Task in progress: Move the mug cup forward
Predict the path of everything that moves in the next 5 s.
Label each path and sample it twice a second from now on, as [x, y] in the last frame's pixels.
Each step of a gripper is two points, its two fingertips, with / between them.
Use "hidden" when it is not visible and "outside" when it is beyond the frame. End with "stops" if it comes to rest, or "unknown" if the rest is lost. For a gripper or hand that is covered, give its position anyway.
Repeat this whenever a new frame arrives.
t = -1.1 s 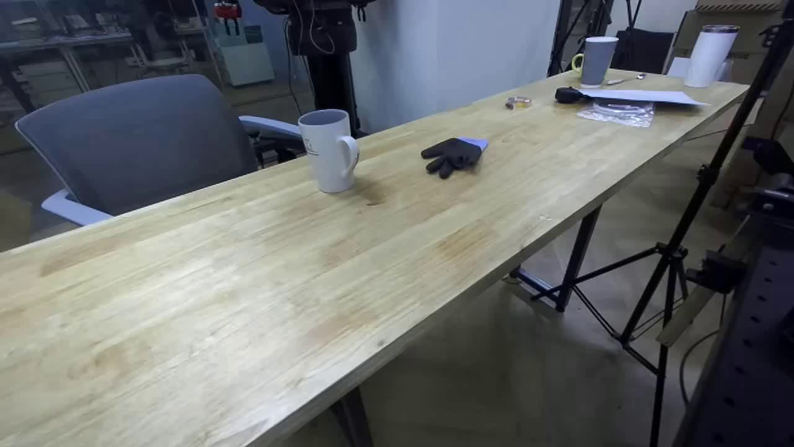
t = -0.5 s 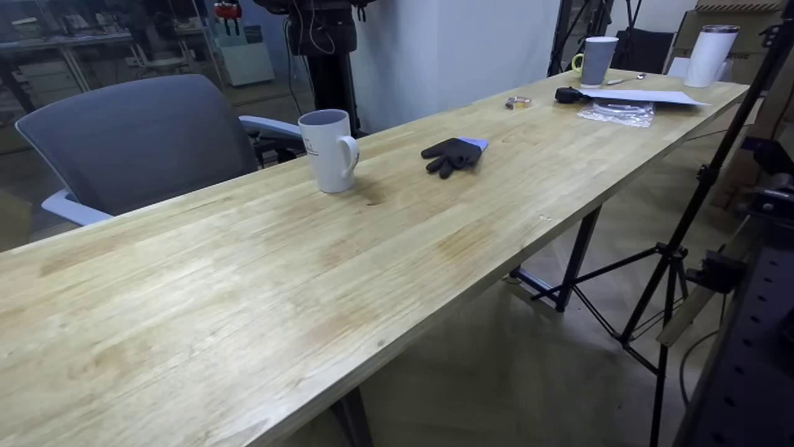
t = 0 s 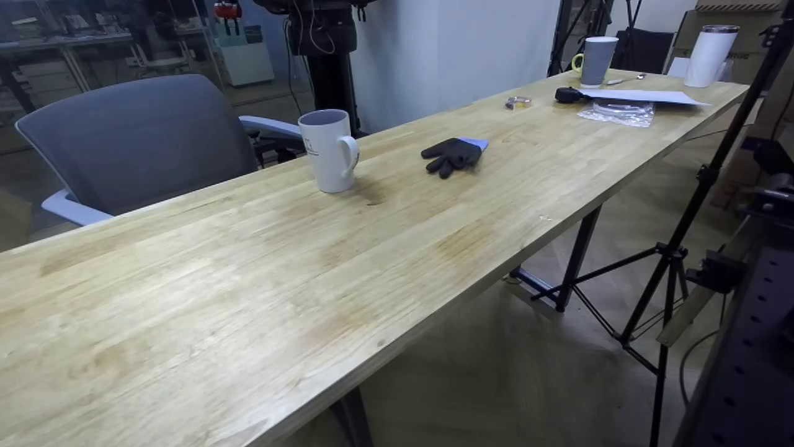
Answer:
gripper: outside outside outside outside outside [300, 22]/[242, 28] [299, 22]/[241, 28] [315, 71]/[261, 81] [316, 89]/[264, 101] [326, 100]/[276, 113] [334, 117]/[285, 132]

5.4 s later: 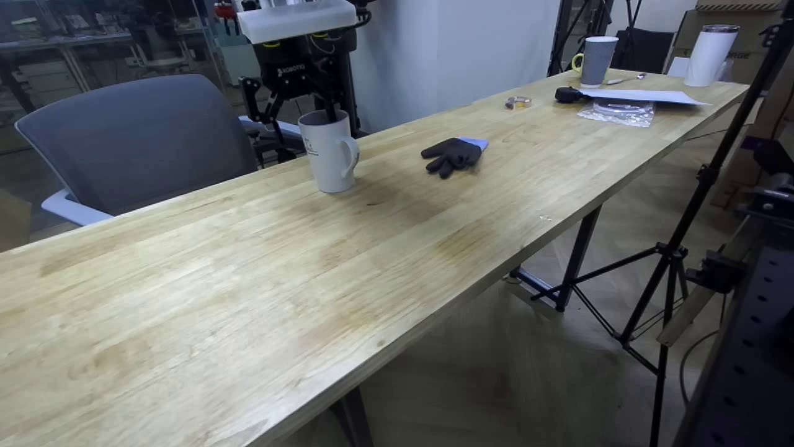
white mug: [329, 150] [329, 150] [331, 152] [327, 148] [319, 136] [316, 141] [326, 160] [351, 180] [369, 200] [371, 205] [366, 200]
gripper: [332, 128]/[284, 144] [324, 144]/[293, 155] [313, 150]/[307, 153] [311, 149]/[306, 151] [299, 128]/[293, 130] [297, 136]/[291, 138] [303, 156]/[297, 158] [329, 174]/[322, 177] [349, 199]/[342, 202] [361, 192]/[341, 202] [375, 147]/[328, 172]

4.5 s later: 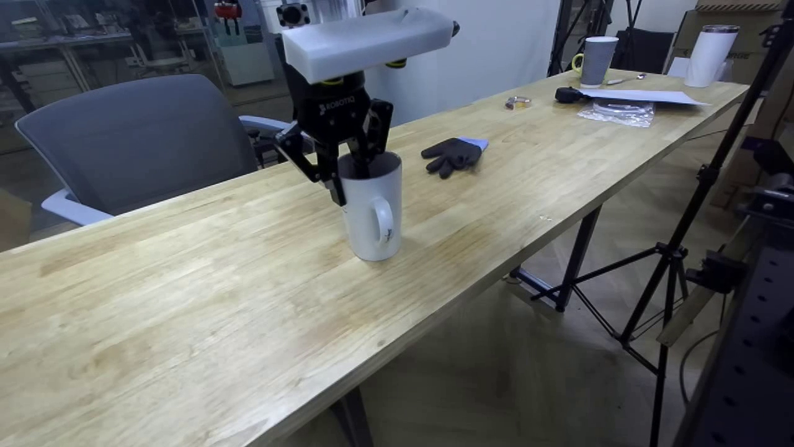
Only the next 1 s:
gripper: [363, 190]/[341, 201] [374, 142]/[324, 169] [343, 96]/[283, 126]

